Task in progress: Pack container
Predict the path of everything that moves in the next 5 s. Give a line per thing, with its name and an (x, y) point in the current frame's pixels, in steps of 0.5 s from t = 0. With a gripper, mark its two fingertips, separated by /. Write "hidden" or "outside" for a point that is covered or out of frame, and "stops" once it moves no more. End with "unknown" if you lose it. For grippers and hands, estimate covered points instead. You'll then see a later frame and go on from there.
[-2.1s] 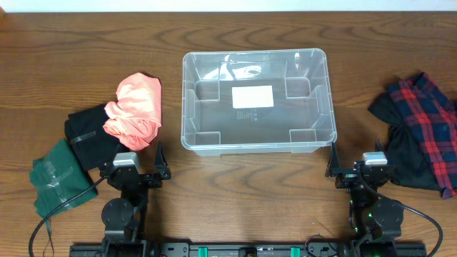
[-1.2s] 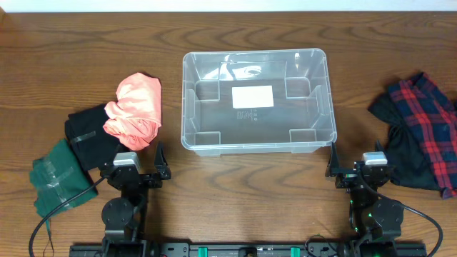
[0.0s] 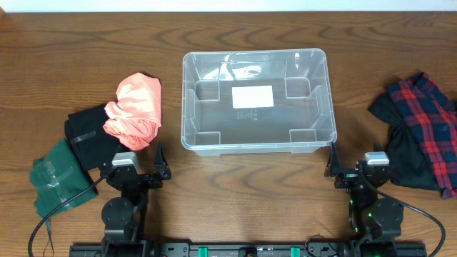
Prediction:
red plaid garment: (431, 130) (431, 130) (431, 130) (431, 130) (431, 130) (431, 130) (431, 130) (431, 129) (388, 91) (329, 70) (266, 107)
robot's left gripper: (121, 147)/(158, 143) (111, 146)/(150, 139) (114, 144)/(154, 138) stops
robot's right gripper: (332, 143)/(372, 142) (351, 134)/(396, 137) (379, 103)/(427, 104) (405, 129)/(447, 133) (406, 137)/(444, 142) (409, 132)/(448, 136) (416, 132)/(455, 138) (427, 130)/(432, 131) (425, 81)/(428, 82) (315, 60)/(317, 59) (249, 115)/(265, 101)

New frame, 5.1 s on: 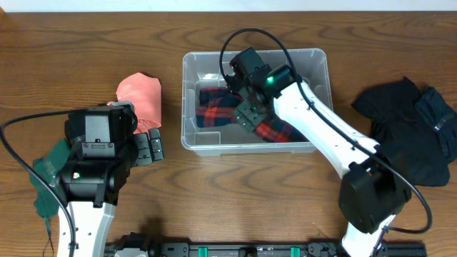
large black garment: (401, 133) (401, 133) (401, 133) (398, 114) (342, 82) (253, 94) (252, 99) stops
navy taped garment: (438, 123) (438, 123) (437, 123) (433, 120) (420, 108) (410, 97) (410, 97) (410, 97) (409, 95) (404, 70) (355, 59)
robot's right gripper: (245, 117)/(271, 95) (379, 64)/(430, 60) (367, 133)/(404, 137) (395, 132)/(397, 132) (337, 56)/(339, 56) (254, 114)/(261, 106) (287, 60)/(328, 38) (408, 77)/(440, 100) (407, 93)/(426, 115) (406, 95)/(406, 95) (344, 54)/(344, 54)

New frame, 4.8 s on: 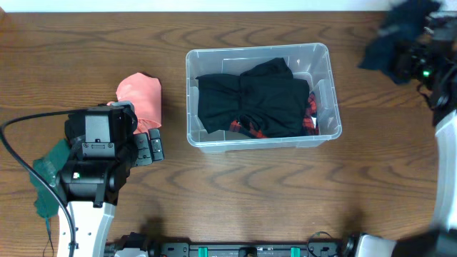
navy taped garment: (398, 40) (267, 96) (258, 113) (264, 112) (270, 111) stops
pink garment: (136, 111) (136, 111) (136, 111) (136, 111) (136, 111) (136, 111) (136, 111) (137, 111) (144, 101) (208, 44) (295, 75)
robot's left gripper: (116, 144)/(155, 138) (116, 144)/(155, 138) (116, 144)/(155, 138) (118, 144)/(157, 139) (118, 144)/(157, 139) (118, 145)/(156, 139) (92, 114)/(126, 102) (120, 122)/(147, 113) (141, 107)/(142, 107) (200, 62)/(202, 62) (300, 88)/(302, 87)
robot's right gripper: (394, 42)/(395, 42) (286, 103)/(286, 103) (267, 121)/(268, 119) (270, 95)/(294, 67) (268, 109)/(269, 108) (268, 112)/(275, 105) (311, 88)/(345, 72) (343, 93)/(380, 89) (372, 88)/(411, 89) (405, 94)/(449, 101) (399, 94)/(441, 100)

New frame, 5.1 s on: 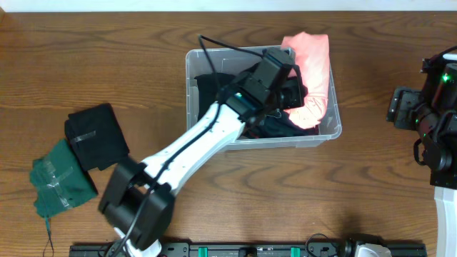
pink garment: (306, 79) (300, 92) stops
green taped garment: (61, 179) (61, 179) (61, 179) (61, 179) (61, 179) (62, 179) (68, 168) (81, 122) (159, 104) (242, 87) (244, 84)
small black folded garment: (96, 137) (96, 137) (96, 137) (96, 137) (96, 137) (96, 137) (104, 130) (123, 113) stops
robot's left gripper: (302, 90)/(304, 90) (276, 104)/(308, 97) (104, 94)/(135, 71) (60, 161)/(86, 132) (27, 212)/(42, 177) (42, 200)/(63, 171) (65, 169)/(66, 166) (76, 121)/(76, 120) (177, 59)/(178, 59) (243, 83)/(245, 82) (198, 85)/(226, 75)
robot's right gripper: (398, 94)/(441, 100) (397, 94)/(439, 99) (396, 94)/(438, 99) (395, 93)/(437, 99) (393, 93)/(435, 98) (392, 93)/(435, 98) stops

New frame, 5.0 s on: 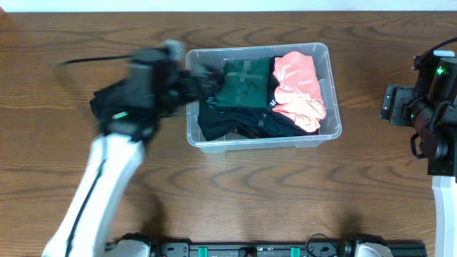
green taped garment: (243, 84) (243, 84) (243, 84) (243, 84) (244, 84) (246, 84) (246, 84) (251, 86) stops
small black folded garment: (124, 111) (124, 111) (130, 108) (135, 88) (170, 87) (214, 102) (214, 103) (218, 107) (221, 109) stops
robot's left gripper: (187, 82)/(216, 71) (79, 113)/(102, 89) (113, 123)/(124, 108) (116, 104)/(117, 103) (189, 93)/(191, 93) (190, 109)/(217, 105) (158, 61)/(195, 60) (215, 96)/(245, 99) (191, 82)/(224, 83) (105, 82)/(144, 72) (94, 106)/(135, 95)
robot's right gripper: (389, 93)/(433, 97) (388, 93)/(431, 97) (388, 92)/(431, 96) (388, 92)/(431, 96) (387, 92)/(430, 96) (386, 92)/(429, 96) (386, 92)/(429, 96) (386, 92)/(429, 96) (379, 91)/(422, 93) (335, 74)/(376, 64) (337, 82)/(378, 75)

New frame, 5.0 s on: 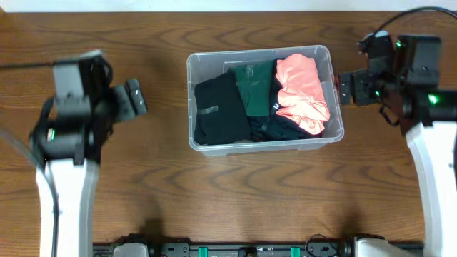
robot's left gripper: (94, 106)/(135, 95) (96, 180)/(138, 168) (100, 196)/(141, 184) (100, 196)/(141, 184) (100, 196)/(141, 184) (100, 196)/(141, 184) (99, 192)/(140, 181) (111, 152)/(148, 145) (116, 148)/(151, 141) stops
robot's right gripper: (337, 82)/(378, 75) (356, 152)/(404, 151) (349, 187)/(395, 187) (343, 156)/(387, 153) (332, 142)/(373, 138) stops

